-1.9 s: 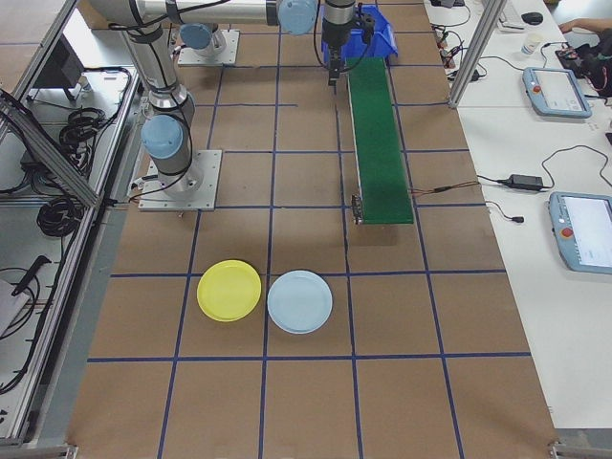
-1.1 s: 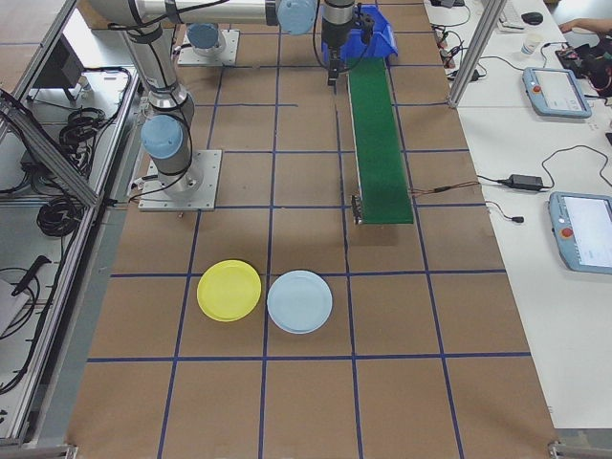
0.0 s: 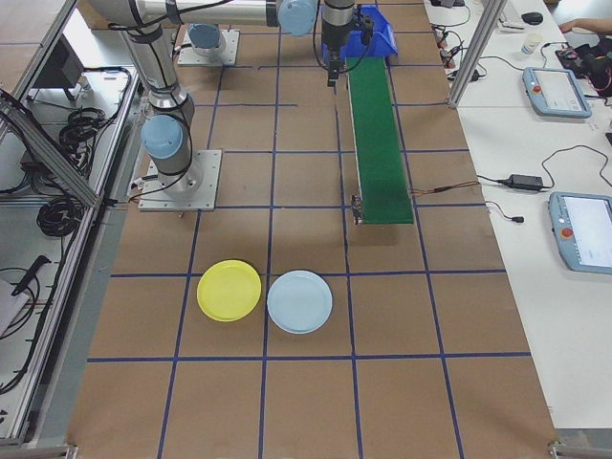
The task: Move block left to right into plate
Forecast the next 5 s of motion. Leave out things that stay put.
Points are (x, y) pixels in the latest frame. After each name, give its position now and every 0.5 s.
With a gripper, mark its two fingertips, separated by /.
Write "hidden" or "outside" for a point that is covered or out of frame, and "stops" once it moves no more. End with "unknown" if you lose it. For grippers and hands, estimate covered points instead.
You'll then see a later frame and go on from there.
purple block: hidden hidden hidden hidden hidden hidden hidden (367, 66) (369, 72) (370, 78) hidden
robot's left gripper: (342, 12)/(340, 23) (341, 29)/(339, 38) (344, 35)/(343, 41) outside/(355, 5) (360, 1)/(359, 9) (368, 35)/(368, 44) (368, 41)/(367, 53) (370, 19)/(369, 32) (367, 4)/(363, 17) (367, 11)/(356, 23) (370, 21)/(357, 30)
robot's right gripper: (331, 65)/(331, 85) (331, 65)/(331, 85) (331, 66)/(331, 86) (330, 67)/(330, 87) (330, 67)/(331, 87) (330, 67)/(331, 87) (330, 67)/(330, 87) (330, 67)/(330, 88) (332, 69)/(332, 89) (338, 77)/(335, 98) (346, 96)/(341, 120)

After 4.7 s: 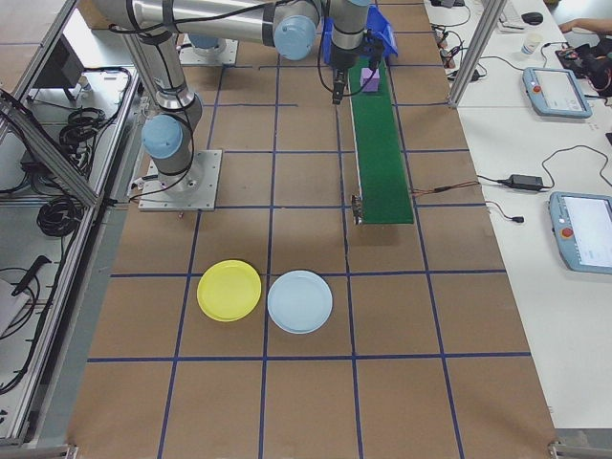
purple block: (370, 80) hidden hidden hidden hidden (374, 113) (375, 118) (375, 124) (376, 131) (377, 138) (378, 145)
robot's left gripper: (367, 14)/(355, 25) (372, 22)/(358, 32) (374, 26)/(361, 35) (374, 30)/(361, 39) (376, 32)/(363, 42) (378, 30)/(365, 40) (378, 31)/(363, 41) (376, 36)/(362, 45) (372, 39)/(366, 44) (373, 10)/(367, 16) (370, 18)/(364, 24)
robot's right gripper: (340, 81)/(337, 103) (348, 106)/(345, 130) (361, 122)/(363, 147) (373, 122)/(378, 148) (376, 119)/(381, 145) (377, 119)/(382, 145) (379, 119)/(383, 146) (388, 119)/(386, 146) (388, 121)/(384, 148) (387, 122)/(383, 148) (387, 128)/(383, 154)

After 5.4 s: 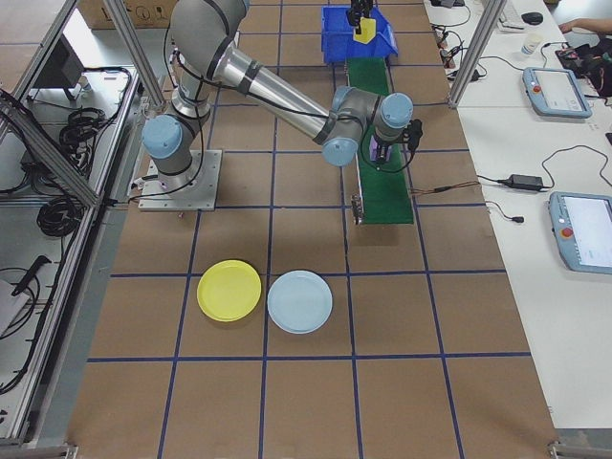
purple block: (379, 150) (380, 158) (381, 165) (369, 189) (322, 253) (297, 287) (289, 293) stops
yellow block: (364, 31) (365, 43) (366, 55) (368, 66) (369, 73) (370, 78) (371, 84) (372, 90) (373, 96) (374, 102) (375, 108)
robot's left gripper: (368, 32)/(362, 38) (376, 39)/(364, 52) (375, 34)/(363, 48) outside/(336, 2) outside outside outside outside outside outside outside
robot's right gripper: (384, 133)/(379, 159) (384, 144)/(381, 164) (383, 162)/(382, 170) (370, 189)/(371, 198) (317, 252)/(318, 263) (292, 276)/(293, 307) (297, 270)/(297, 302) (334, 206)/(329, 236) (370, 168)/(363, 196) (384, 160)/(376, 187) (388, 150)/(381, 177)

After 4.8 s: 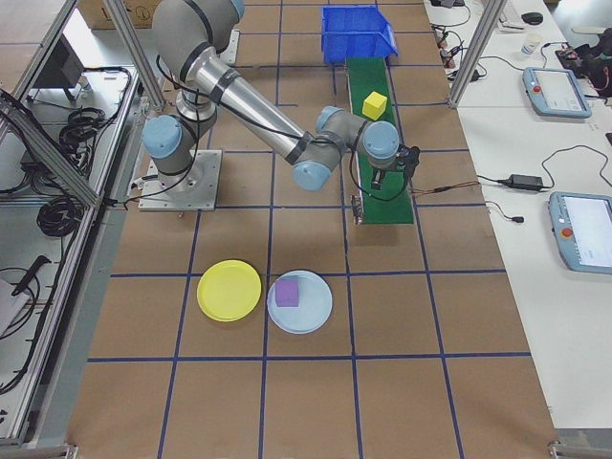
yellow block: (375, 105) (376, 111) (377, 117) hidden hidden (378, 144) (379, 150) (380, 156) (381, 162) (381, 168) (381, 173)
robot's right gripper: (387, 153)/(380, 180) (388, 148)/(382, 175) (390, 148)/(384, 175) (391, 148)/(387, 174) (392, 143)/(388, 169) (392, 139)/(387, 165) (393, 140)/(386, 165) (395, 141)/(388, 167) (395, 149)/(388, 174) (392, 157)/(387, 174) (387, 172)/(386, 176)

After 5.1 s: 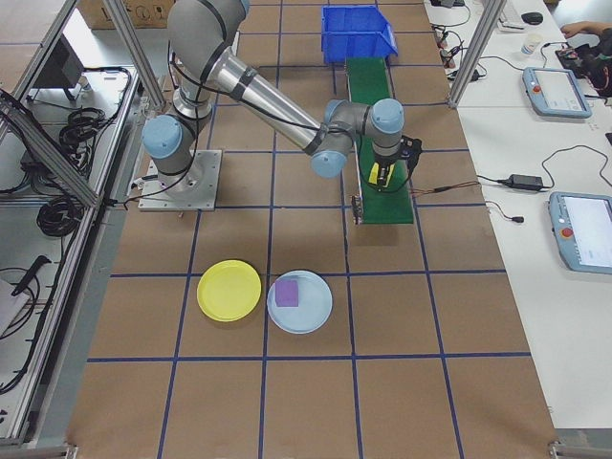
yellow block: (381, 174) (335, 185) (291, 210) (251, 260) (237, 277) (235, 280) stops
robot's right gripper: (386, 173)/(385, 177) (351, 179)/(351, 184) (288, 210)/(288, 215) (252, 254)/(250, 260) (243, 265)/(237, 294) (240, 267)/(233, 297) (280, 229)/(274, 256) (325, 134)/(323, 156) (312, 67)/(317, 86) (321, 51)/(323, 71) (320, 52)/(322, 72)

